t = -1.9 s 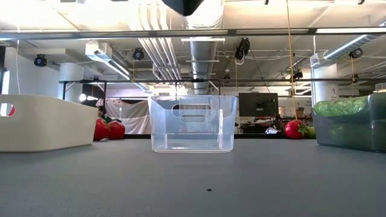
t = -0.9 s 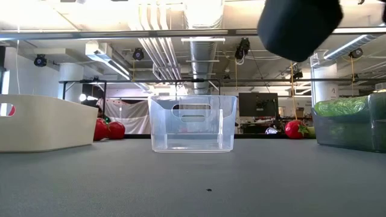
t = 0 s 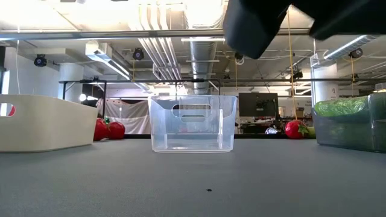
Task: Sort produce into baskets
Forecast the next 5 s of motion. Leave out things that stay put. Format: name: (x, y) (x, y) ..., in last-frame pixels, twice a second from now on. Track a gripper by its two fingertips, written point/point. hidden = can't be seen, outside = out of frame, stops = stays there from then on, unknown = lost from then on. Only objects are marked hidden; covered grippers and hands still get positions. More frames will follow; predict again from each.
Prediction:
clear plastic basket: (192, 124) (192, 124) (192, 124) (192, 124) (192, 124) (200, 124) (203, 124) stops
red tomato: hidden hidden hidden (210, 64) (197, 86) hidden (206, 128) (213, 128) stops
robot's left gripper: outside outside (328, 69)/outside (213, 91)/(243, 86) (190, 136)/(206, 136) (195, 133)/(212, 132) (192, 138)/(210, 134) (191, 137)/(209, 132) (183, 141)/(199, 140) (175, 149)/(190, 148) (174, 149)/(188, 147)
robot's right gripper: outside outside outside (238, 65)/(234, 70) (192, 97)/(199, 99) (196, 128)/(202, 126) (206, 131)/(211, 125) (223, 89)/(230, 84) (269, 108)/(281, 100) (287, 122)/(302, 115) (287, 134)/(303, 128)

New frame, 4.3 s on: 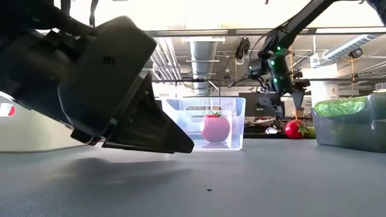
red tomato: (295, 129) (292, 129) (288, 130) (273, 111) (255, 88) (234, 95) (213, 110) (192, 124) (188, 127) stops
robot's left gripper: (175, 149)/(190, 148) (173, 150)/(187, 149) (178, 144)/(194, 141) (184, 138)/(200, 133) (174, 135)/(188, 134) (162, 106)/(174, 106) (149, 84)/(160, 80) (139, 62)/(147, 59) (116, 76)/(125, 78) (102, 95)/(113, 101) (101, 105)/(107, 113)
robot's right gripper: (284, 115)/(297, 107) (289, 130)/(304, 123) (282, 135)/(296, 131) (281, 135)/(293, 131) (257, 102)/(266, 102) (205, 81)/(212, 89) (183, 111)/(194, 111) (183, 105)/(195, 104) (220, 58)/(225, 58) (258, 72)/(256, 67) (264, 86)/(262, 75)

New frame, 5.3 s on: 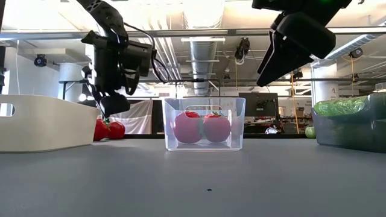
red tomato: (98, 130) (98, 130) (98, 130) (98, 130) (98, 130) (98, 130) (98, 130) (98, 130) (101, 130) (115, 120) (143, 90)
robot's left gripper: (102, 108)/(107, 116) (106, 96)/(110, 106) (108, 95)/(108, 105) (108, 94)/(108, 107) (108, 90)/(110, 109) (97, 99)/(109, 113) (92, 109)/(108, 118) (89, 121)/(107, 129) (96, 131)/(112, 138) (105, 132)/(118, 138) (147, 102)/(159, 101)
robot's right gripper: (262, 83)/(260, 72) (255, 81)/(256, 70) (249, 81)/(251, 71) (248, 80)/(250, 71) (248, 79)/(250, 70) (250, 77)/(250, 67) (253, 78)/(253, 67) (261, 82)/(261, 73) (261, 83)/(261, 73) (261, 82)/(260, 73) (251, 59)/(252, 57)

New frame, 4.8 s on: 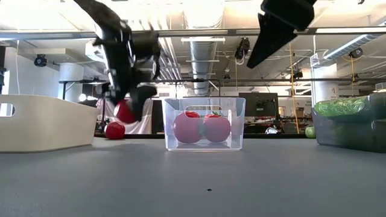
clear plastic basket: (204, 124) (204, 124) (204, 124) (200, 124) (196, 124) stops
red tomato: (217, 128) (217, 128) (217, 128) (209, 128) (201, 128) stops
red tomato: (188, 127) (188, 127) (188, 127) (181, 128) (175, 128) stops
red tomato: (127, 111) (167, 59) (185, 78) (183, 103) (183, 120) (183, 125) stops
red tomato: (115, 130) (115, 130) (115, 130) (115, 130) (115, 130) (115, 130) (115, 130) (115, 130) (115, 130) (119, 129) (127, 126)
robot's left gripper: (126, 118)/(139, 122) (176, 72)/(189, 62) (193, 88)/(206, 82) (189, 112)/(201, 110) (188, 128)/(200, 129) (185, 124)/(197, 125) (161, 81)/(170, 84) (115, 106)/(130, 112) (111, 118)/(129, 121) (106, 130)/(124, 135) (121, 130)/(134, 132)
robot's right gripper: (252, 67)/(254, 61) (249, 54)/(250, 54) (267, 42)/(268, 42) (269, 45)/(269, 44) (268, 45)/(268, 44) (268, 45)/(268, 44) (270, 46)/(269, 44) (259, 56)/(257, 52) (255, 68)/(254, 60) (255, 69)/(254, 61) (261, 72)/(260, 66)

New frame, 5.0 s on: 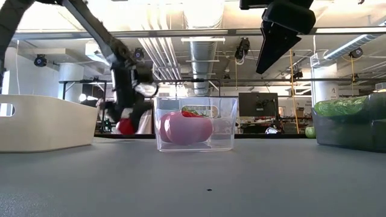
clear plastic basket: (195, 124) (195, 124) (195, 124) (195, 124) (194, 124) (195, 124) (200, 124) (208, 124) stops
red tomato: (174, 128) (174, 128) (172, 128) (171, 128) (169, 128) (170, 128) (176, 128) (184, 128) stops
red tomato: (127, 126) (175, 80) (186, 96) (197, 113) (206, 127) (207, 127) (213, 127) (221, 127) stops
robot's left gripper: (121, 130)/(134, 132) (174, 89)/(184, 84) (201, 107)/(213, 102) (200, 128)/(215, 124) (203, 81)/(218, 73) (131, 86)/(140, 96) (149, 103)/(165, 111) (125, 77)/(138, 74) outside outside outside
robot's right gripper: (261, 72)/(260, 66) (268, 69)/(267, 65) (299, 67)/(293, 64) (302, 66)/(296, 64) (304, 65)/(297, 63) (313, 77)/(304, 70) (312, 80)/(302, 72) (310, 79)/(301, 72) (305, 77)/(297, 72) (305, 71)/(297, 71) (344, 58)/(322, 65)

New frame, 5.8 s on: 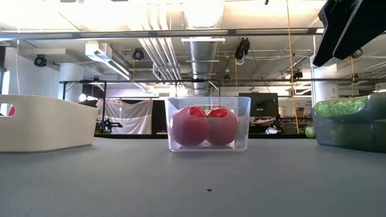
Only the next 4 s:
green pear: hidden hidden (36, 60) (54, 96) hidden hidden hidden hidden hidden
robot's left gripper: outside outside (48, 66)/(44, 75) (52, 100)/(59, 108) (50, 122)/(59, 129) (53, 120)/(63, 127) (48, 113)/(64, 122) (65, 94)/(78, 100) (31, 93)/(39, 101)
robot's right gripper: (338, 57)/(317, 63) (338, 56)/(317, 63) (341, 57)/(318, 63) (344, 67)/(320, 70) (349, 89)/(328, 85) (347, 82)/(326, 81) (347, 82)/(326, 80) (348, 82)/(326, 81) (344, 77)/(323, 79)

